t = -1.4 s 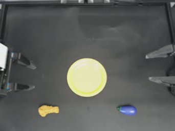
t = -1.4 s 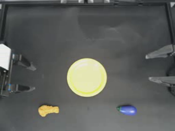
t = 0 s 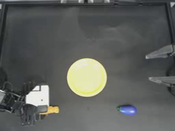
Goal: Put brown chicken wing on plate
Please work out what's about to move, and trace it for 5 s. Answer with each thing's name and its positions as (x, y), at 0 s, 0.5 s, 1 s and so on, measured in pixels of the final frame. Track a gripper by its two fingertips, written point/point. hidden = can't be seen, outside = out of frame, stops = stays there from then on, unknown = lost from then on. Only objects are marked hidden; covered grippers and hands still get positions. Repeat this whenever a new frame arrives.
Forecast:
brown chicken wing: (48, 110) (48, 110) (48, 110) (49, 110) (52, 110) (60, 82) (75, 77) (82, 76) (87, 76) (88, 76) (88, 77)
left gripper: (47, 98)/(46, 115) (48, 100)/(47, 116) (49, 102)/(48, 116) (50, 105)/(49, 115) (52, 106)/(52, 115) (60, 78)/(62, 88) (74, 72)/(75, 82) (81, 71)/(82, 81) (86, 70)/(86, 81) (87, 70)/(87, 83) (87, 70)/(87, 85)

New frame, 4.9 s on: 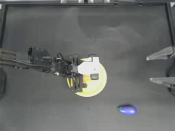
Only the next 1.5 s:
left gripper: (87, 69)/(88, 85) (82, 65)/(82, 81) (74, 59)/(74, 76) (66, 56)/(67, 73)

